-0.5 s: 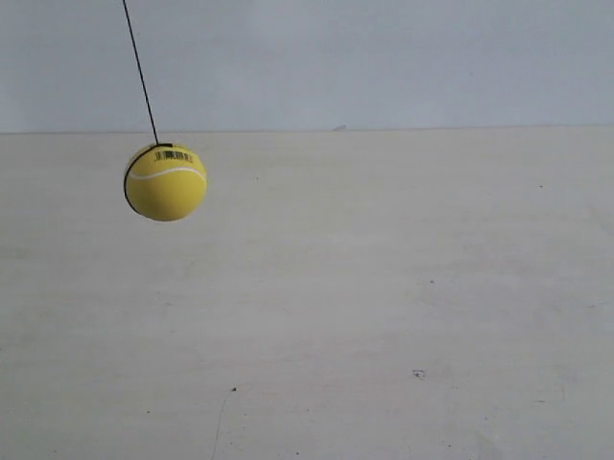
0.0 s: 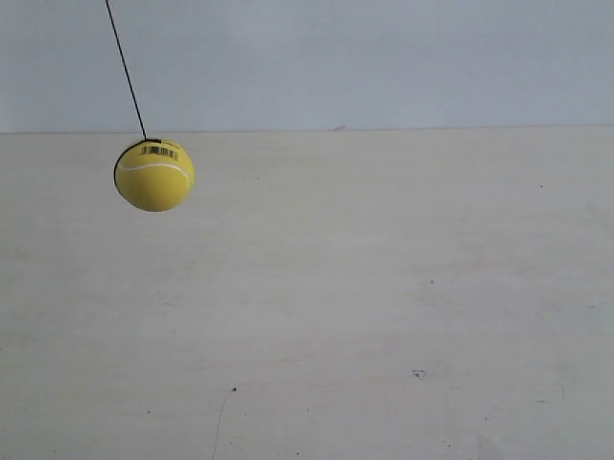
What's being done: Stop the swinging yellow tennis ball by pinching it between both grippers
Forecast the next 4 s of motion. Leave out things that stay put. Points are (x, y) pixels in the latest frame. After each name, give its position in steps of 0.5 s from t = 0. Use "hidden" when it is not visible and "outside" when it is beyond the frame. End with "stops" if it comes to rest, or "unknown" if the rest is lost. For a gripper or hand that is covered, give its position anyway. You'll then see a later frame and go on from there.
yellow tennis ball: (154, 175) (153, 170) (152, 165) (162, 172) (214, 224) (248, 219) (222, 232) (218, 231) (201, 216)

